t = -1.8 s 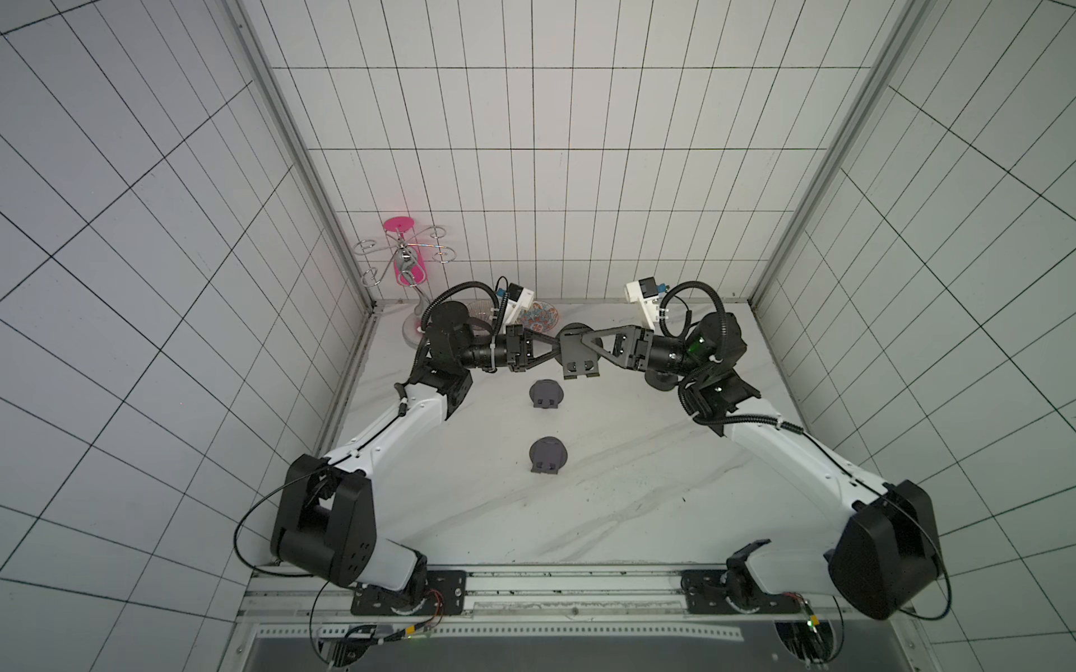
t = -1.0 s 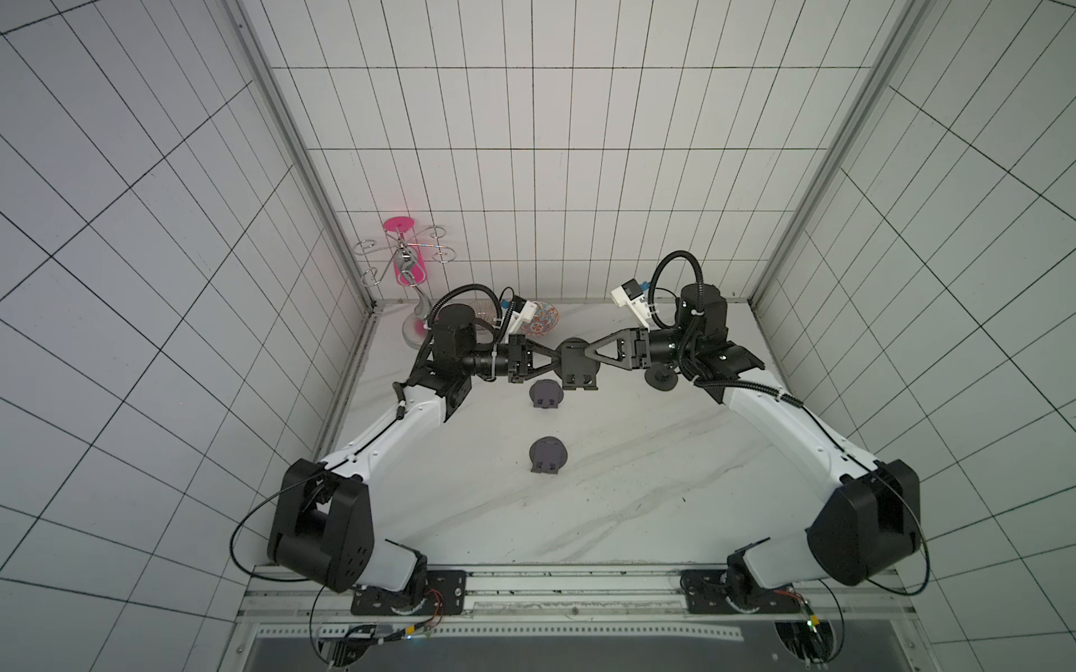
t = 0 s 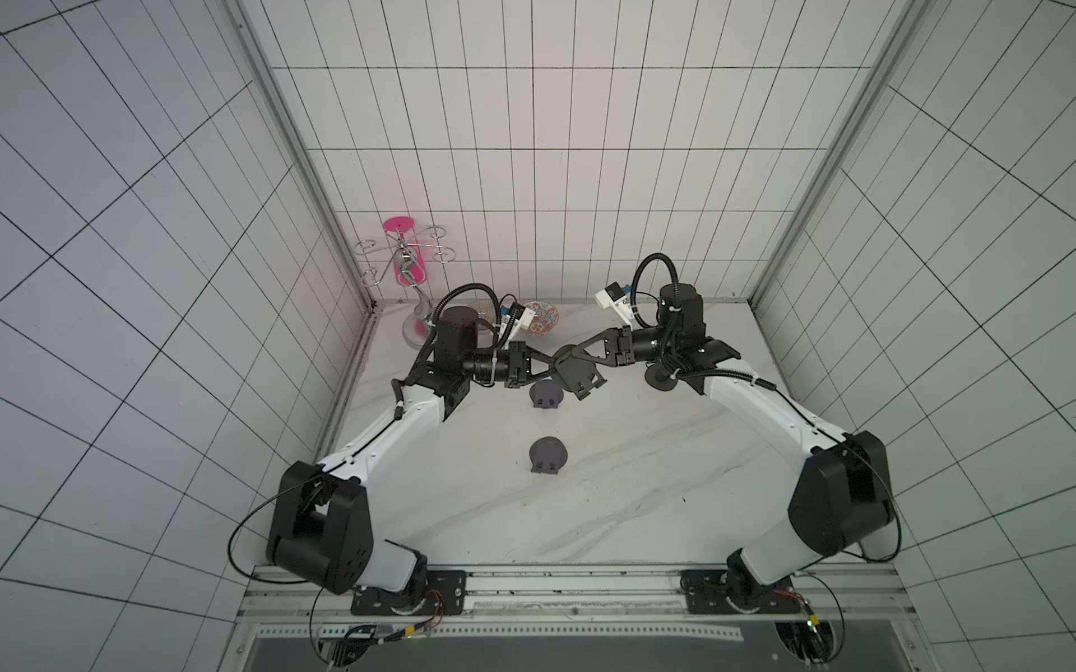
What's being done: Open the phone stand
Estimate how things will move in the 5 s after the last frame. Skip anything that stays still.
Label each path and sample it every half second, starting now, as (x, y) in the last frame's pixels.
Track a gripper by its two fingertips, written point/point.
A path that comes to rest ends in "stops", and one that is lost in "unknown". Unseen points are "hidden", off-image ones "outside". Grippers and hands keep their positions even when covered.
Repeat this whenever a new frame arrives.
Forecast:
black phone stand: (575, 370) (574, 363) (577, 356) (584, 352) (585, 352) (586, 355) (607, 375) (610, 380) (605, 367) stops
robot's left gripper: (563, 367)/(564, 367) (563, 362)/(564, 362) (564, 357)/(564, 357) (569, 360)/(569, 360) (572, 370)/(572, 370) (573, 378)/(573, 378) (593, 393)/(593, 393) (595, 398)/(595, 398) (593, 385)/(593, 385) stops
robot's right gripper: (571, 354)/(571, 354) (572, 342)/(572, 342) (575, 332)/(575, 333) (585, 329)/(585, 329) (588, 323)/(587, 323) (589, 312)/(589, 312) (636, 352)/(637, 352) (629, 354)/(631, 352) (638, 337)/(648, 328) (632, 332)/(640, 331) (616, 339)/(622, 337)

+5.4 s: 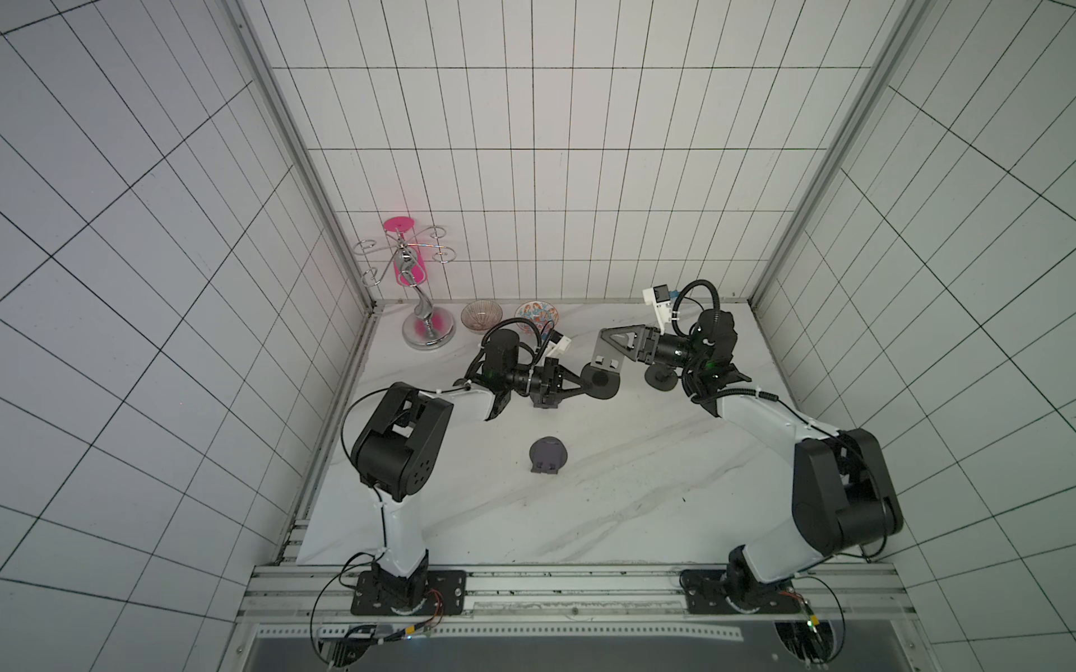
black phone stand: (604, 365) (604, 368) (602, 365) (597, 373) (590, 384) stops
robot's left gripper: (591, 388)/(592, 388) (590, 390)/(590, 390) (589, 385)/(589, 385) (553, 371)/(558, 357) (543, 369)/(550, 359) (541, 375)/(550, 364) (539, 377)/(548, 366) (533, 388)/(545, 379) (513, 446)/(527, 442) (513, 452)/(525, 447) (525, 448)/(532, 445)
robot's right gripper: (604, 334)/(606, 332) (603, 336)/(603, 335) (603, 339)/(603, 339) (601, 345)/(601, 345) (589, 355)/(590, 355) (587, 354)/(587, 354) (587, 354)/(589, 357) (612, 331)/(616, 335) (591, 381)/(601, 377) (572, 437)/(584, 439) (559, 452)/(572, 454)

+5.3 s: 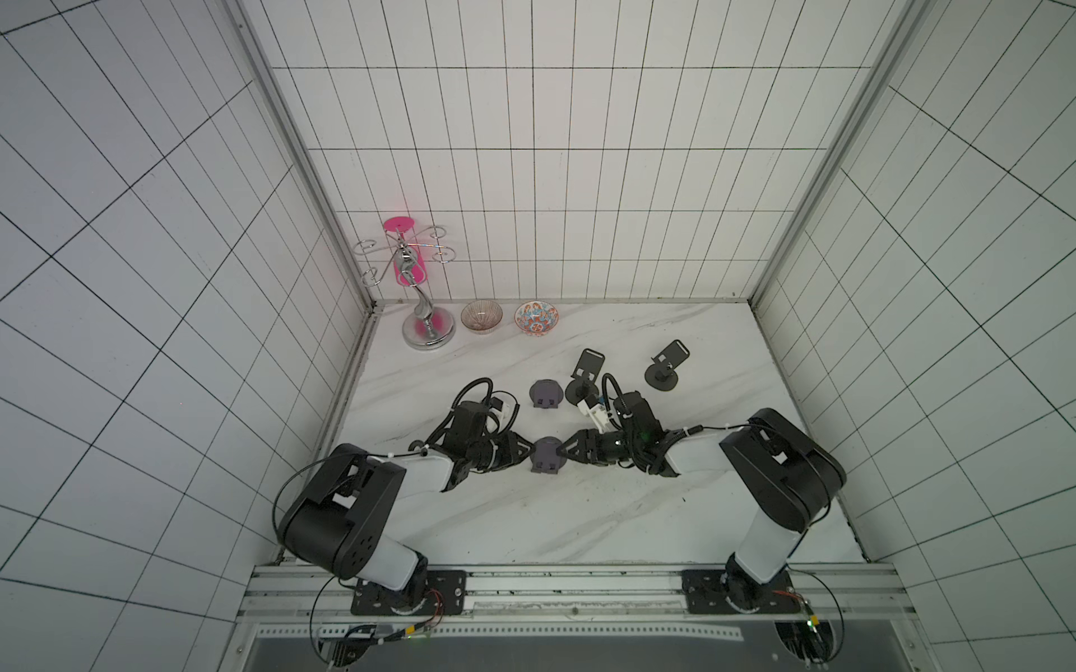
grey phone stand: (548, 454) (548, 454) (548, 454) (546, 453) (548, 439) (553, 417) (559, 419) stops
robot's left gripper: (528, 452)/(535, 449) (532, 449)/(538, 446) (535, 450)/(540, 448) (536, 450)/(541, 448) (528, 439)/(535, 436) (515, 423)/(524, 419) (527, 409)/(533, 407) (540, 417)/(544, 417) (549, 420)/(552, 421) stops
robot's right gripper: (556, 453)/(568, 455) (551, 446)/(561, 449) (548, 449)/(558, 451) (549, 451)/(551, 451) (548, 441)/(548, 441) (561, 413)/(561, 413) (575, 423)/(575, 423) (576, 416)/(576, 416) stops

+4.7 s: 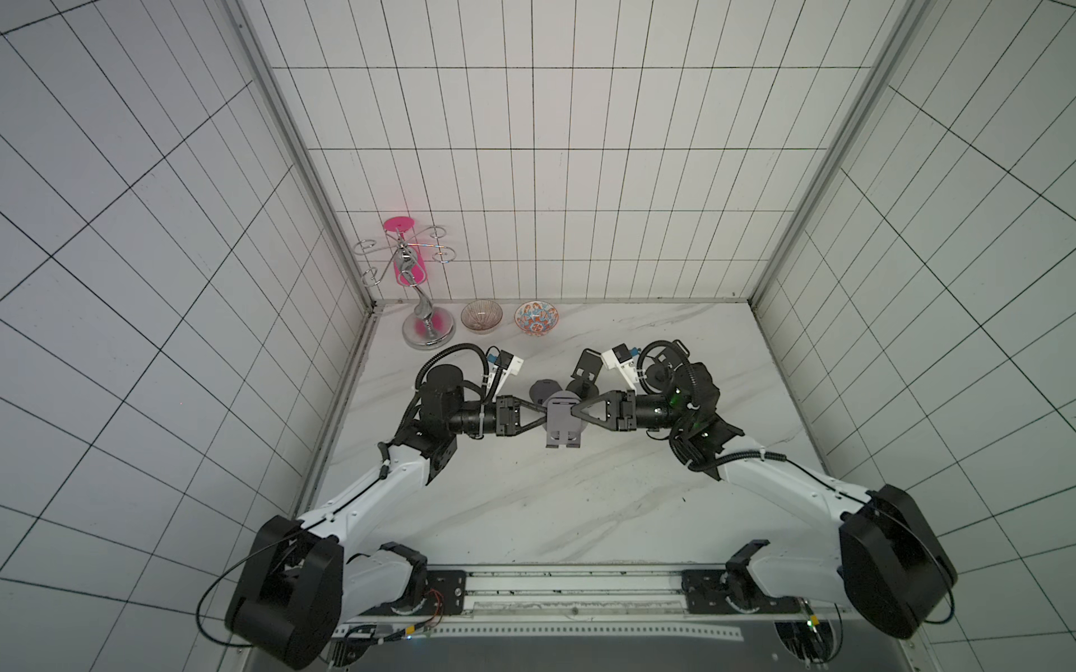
grey phone stand: (563, 418) (568, 418) (574, 421) (585, 419) (590, 420) (604, 405) (620, 417) (630, 432) (620, 427) (620, 417) (619, 415)
robot's left gripper: (553, 416)/(553, 416) (556, 420)/(556, 420) (563, 433)/(563, 433) (571, 428)/(571, 428) (578, 429)/(578, 429) (572, 423)/(579, 416) (550, 420)/(558, 411) stops
robot's right gripper: (570, 412)/(570, 412) (571, 408)/(571, 409) (577, 400)/(577, 400) (588, 393)/(588, 393) (597, 397)/(598, 397) (617, 391)/(618, 391) (636, 400)/(636, 399) (640, 412)/(640, 412) (630, 407)/(630, 407) (631, 396)/(632, 396) (636, 392)/(641, 394)

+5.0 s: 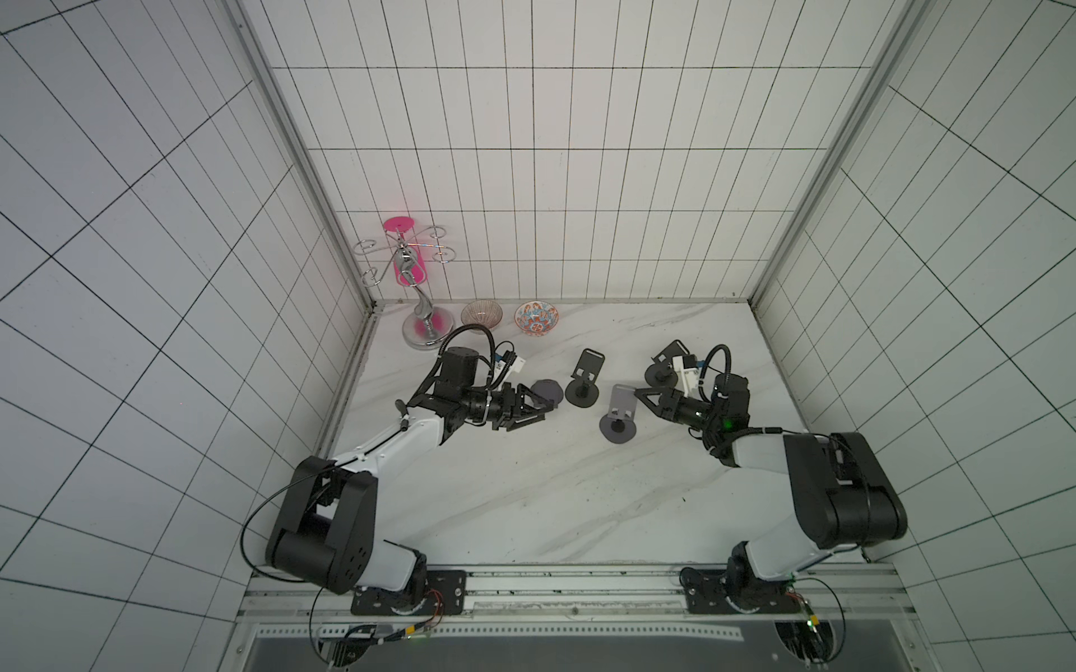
grey phone stand: (546, 393) (546, 393) (546, 393) (546, 393) (546, 393) (546, 393) (546, 393) (544, 394) (543, 395) (545, 395) (548, 371)
robot's left gripper: (544, 415)/(552, 407) (517, 415)/(532, 408) (507, 404)/(519, 398) (517, 401)/(528, 394) (523, 384)/(534, 378) (528, 383)/(539, 378) (535, 388)/(543, 383) (536, 388)/(543, 383) (535, 386)/(542, 381) (514, 389)/(522, 381) (500, 363)/(508, 354)
robot's right gripper: (636, 392)/(641, 394) (626, 370)/(638, 367) (570, 405)/(589, 405) (554, 389)/(573, 390) (550, 387)/(569, 388) (546, 386)/(562, 386) (543, 384)/(554, 384) (543, 384)/(550, 385) (544, 380)/(544, 380) (545, 381)/(546, 381) (550, 356)/(550, 356)

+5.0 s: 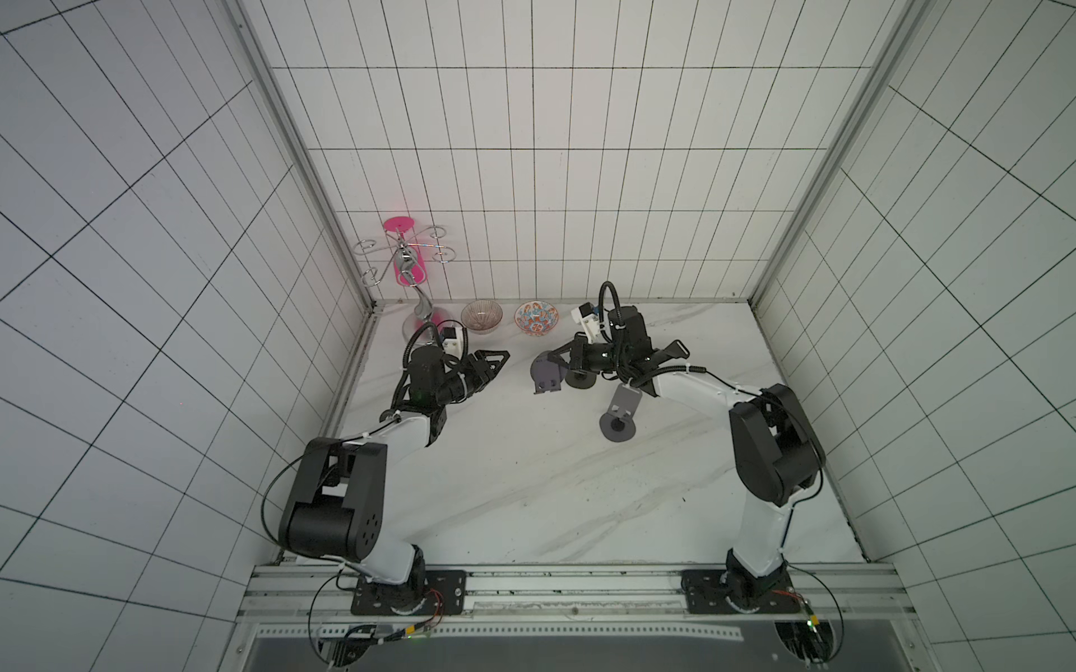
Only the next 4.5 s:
grey phone stand: (548, 371) (572, 356) (574, 377) (573, 386) (569, 389) (566, 391) (569, 390) (575, 390) (581, 389) (585, 395)
robot's left gripper: (500, 363)/(508, 355) (511, 380)/(517, 377) (535, 393)/(541, 392) (543, 392)/(548, 392) (549, 395)/(553, 395) (554, 393)/(554, 393) (556, 392)/(557, 392) (563, 396)/(563, 396) (568, 398)/(568, 398) (574, 407)/(574, 407)
robot's right gripper: (550, 356)/(550, 356) (576, 340)/(576, 340) (580, 362)/(580, 362) (576, 378)/(576, 378) (573, 376)/(573, 376) (566, 375)/(566, 375) (567, 367)/(567, 368) (572, 366)/(571, 366) (576, 352)/(576, 352) (592, 362)/(591, 362)

